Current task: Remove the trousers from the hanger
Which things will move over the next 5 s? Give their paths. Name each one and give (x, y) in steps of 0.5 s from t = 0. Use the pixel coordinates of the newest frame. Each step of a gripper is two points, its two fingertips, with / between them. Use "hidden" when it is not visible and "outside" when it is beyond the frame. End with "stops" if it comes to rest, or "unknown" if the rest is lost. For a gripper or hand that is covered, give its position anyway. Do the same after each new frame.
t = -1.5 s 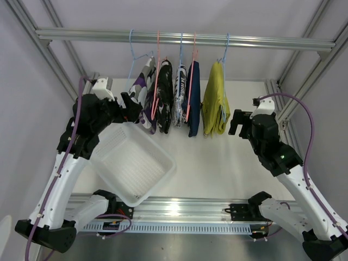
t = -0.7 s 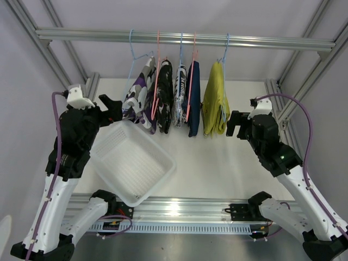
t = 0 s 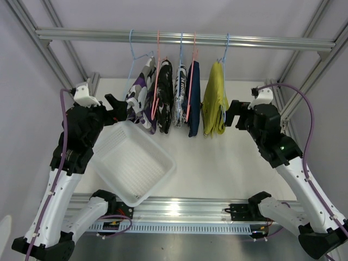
left gripper: (127, 103)/(124, 111) (133, 91)/(130, 99) (139, 79)/(135, 86) (147, 79)/(142, 83) (154, 84)/(149, 86) (150, 81)/(147, 81) (147, 79)/(145, 80) (148, 78)/(146, 79) (142, 71)/(141, 72) stops
right gripper: (227, 126)/(239, 129) (226, 129)/(238, 131) (225, 131)/(237, 134) (225, 132)/(237, 134) (225, 133)/(237, 134) (224, 133)/(237, 135) (224, 134)/(236, 135) stops

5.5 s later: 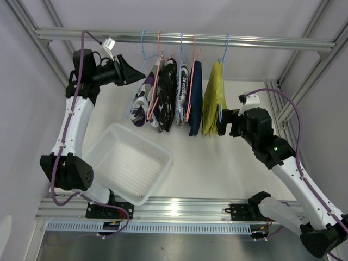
purple camouflage trousers: (148, 97) (146, 95) (144, 94) (142, 93) (136, 97) (128, 101) (124, 108) (127, 118) (131, 124) (133, 124) (133, 126)
light blue wire hanger: (145, 76) (143, 73) (140, 71) (138, 68) (130, 71) (118, 78) (111, 88) (113, 103) (115, 113) (117, 117) (116, 120)
white plastic basket: (127, 164) (127, 164) (127, 164) (127, 164) (127, 164) (127, 164) (127, 163) (127, 163) (129, 160) (132, 154) (131, 154)
left gripper: (145, 76)/(143, 77) (146, 74)/(144, 75) (147, 72)/(145, 74) (146, 70)/(145, 72) (137, 71)/(136, 73) (125, 78)/(123, 80) (117, 88)/(116, 90) (120, 105)/(118, 106) (122, 116)/(120, 117) (123, 119)/(122, 121) (121, 124)/(120, 125)
right gripper: (220, 135)/(232, 136) (220, 135)/(232, 136) (219, 135)/(231, 136) (219, 135)/(231, 136) (218, 136)/(230, 136) (216, 137)/(228, 137) (211, 139)/(223, 138) (203, 144)/(214, 142) (191, 153)/(202, 149) (174, 166)/(185, 160) (162, 176)/(172, 169)

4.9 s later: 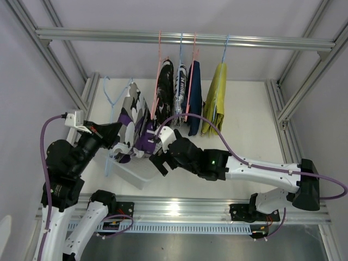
purple camouflage trousers: (134, 126) (130, 128) (126, 131) (125, 133) (123, 136) (125, 136) (126, 136) (126, 136) (126, 136) (127, 134) (128, 132)
light blue wire hanger: (117, 120) (113, 121) (109, 123) (107, 124) (105, 126) (110, 121) (115, 117) (117, 119) (118, 120) stops
white plastic basket: (132, 152) (128, 159) (124, 165) (129, 159) (136, 152) (135, 152) (133, 151) (133, 151) (133, 151) (134, 148) (135, 146)
left gripper: (122, 123)/(121, 125) (118, 125)/(117, 126) (114, 126)/(113, 127) (112, 127)/(110, 128) (109, 128)/(108, 130) (115, 122)/(114, 124) (120, 117)/(119, 119) (123, 118)/(122, 120) (125, 119)/(123, 121) stops
right gripper: (164, 175)/(175, 167) (157, 180)/(166, 173) (149, 185)/(158, 178) (148, 172)/(157, 166) (149, 156)/(158, 151) (146, 162)/(155, 157) (144, 169)/(153, 163) (139, 173)/(148, 166) (132, 174)/(141, 168) (125, 166)/(134, 166) (120, 157)/(130, 162)

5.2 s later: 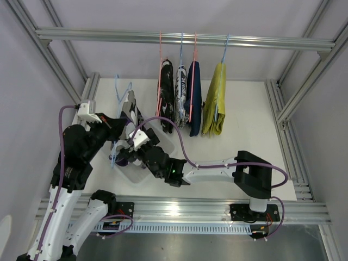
purple camouflage trousers: (128, 131) (129, 129) (131, 127) (132, 128) (134, 128) (135, 130) (135, 130) (138, 128) (137, 130) (134, 133) (132, 133)
right gripper: (119, 154)/(129, 160) (121, 150)/(128, 154) (123, 146)/(127, 149) (126, 141)/(129, 143) (128, 136)/(132, 137) (130, 130)/(133, 131) (131, 124)/(134, 125) (140, 115)/(142, 116) (138, 121)/(141, 122) (131, 134)/(134, 135) (130, 136)/(132, 137)

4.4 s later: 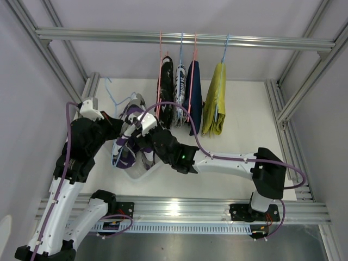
purple camouflage trousers: (134, 133) (133, 133) (131, 134) (129, 133) (126, 133) (125, 133) (129, 133) (133, 132) (133, 131) (137, 125) (141, 115)
light blue wire hanger: (121, 121) (121, 121) (121, 121) (120, 121) (120, 121) (119, 121) (121, 120) (122, 118) (123, 115) (127, 110) (134, 104)
right gripper: (132, 133)/(134, 135) (130, 135)/(132, 137) (128, 137)/(131, 139) (128, 137)/(131, 138) (128, 139)/(130, 139) (128, 137)/(130, 138) (131, 134)/(133, 134) (133, 128)/(136, 128) (132, 122)/(135, 122) (135, 115)/(138, 114) (140, 104)/(142, 103)

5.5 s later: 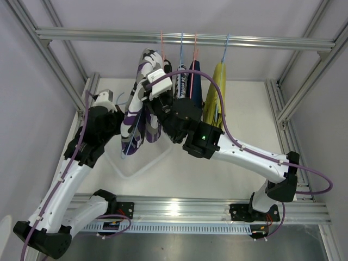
purple camouflage trousers: (142, 102) (146, 94) (149, 92) (155, 93) (160, 94) (165, 94) (174, 91) (207, 105) (215, 129) (196, 138) (177, 139)
light blue wire hanger: (136, 101) (138, 99) (138, 99) (137, 98) (137, 100) (140, 102) (140, 105) (136, 113) (132, 111) (124, 105) (120, 101)
left gripper: (127, 115)/(126, 116) (129, 114)/(128, 116) (131, 114)/(130, 115) (132, 112)/(131, 113) (136, 110)/(134, 112) (142, 111)/(141, 113) (136, 121)/(135, 122) (123, 122)/(121, 122) (119, 120)/(117, 121) (113, 114)/(111, 115) (109, 110)/(105, 111)
right gripper: (144, 90)/(147, 89) (146, 82)/(149, 81) (148, 80)/(151, 79) (151, 84)/(154, 83) (156, 87)/(159, 86) (160, 89)/(162, 87) (178, 88)/(181, 86) (235, 92)/(237, 90) (223, 107)/(225, 105) (196, 117)/(198, 115) (171, 120)/(173, 118)

